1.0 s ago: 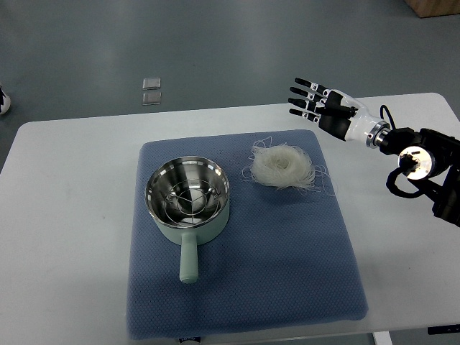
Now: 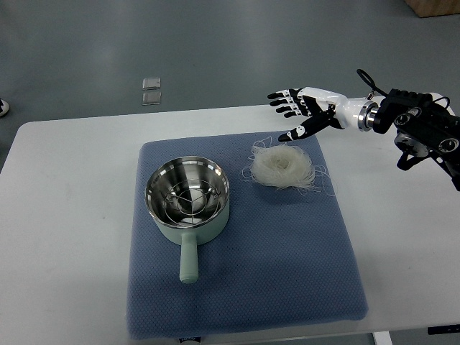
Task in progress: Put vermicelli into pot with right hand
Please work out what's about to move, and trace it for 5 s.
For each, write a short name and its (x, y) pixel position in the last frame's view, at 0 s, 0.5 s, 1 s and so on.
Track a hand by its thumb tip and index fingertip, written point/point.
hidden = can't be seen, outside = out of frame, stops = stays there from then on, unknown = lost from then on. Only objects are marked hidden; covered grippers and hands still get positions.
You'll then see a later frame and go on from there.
white vermicelli bundle: (282, 167) (282, 167) (282, 168) (284, 169) (283, 161) (276, 140) (252, 122) (202, 106) (162, 116) (155, 141) (176, 173)
five-fingered robot hand: (280, 139)/(268, 96) (280, 160)/(260, 120) (280, 181)/(253, 144) (279, 185)/(256, 156) (274, 171)/(259, 149) (267, 149)/(251, 128) (244, 129)/(225, 110) (198, 115)/(170, 99) (158, 127)/(125, 110) (151, 151)/(119, 134) (173, 178)/(144, 168)

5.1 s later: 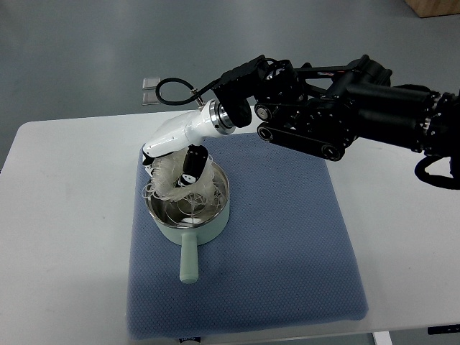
white vermicelli bundle: (182, 180) (192, 185) (183, 190) (184, 189) (184, 183) (183, 178) (186, 163) (184, 178) (184, 191) stops
five-fingered robot hand: (178, 184)/(150, 175) (195, 190)/(161, 175) (196, 195)/(138, 163) (180, 194)/(123, 154) (190, 168)/(140, 125) (201, 141)/(157, 95) (212, 121)/(168, 73) (214, 152)/(162, 106) (227, 161)/(177, 120) (248, 146)/(219, 102) (288, 131)/(263, 96)

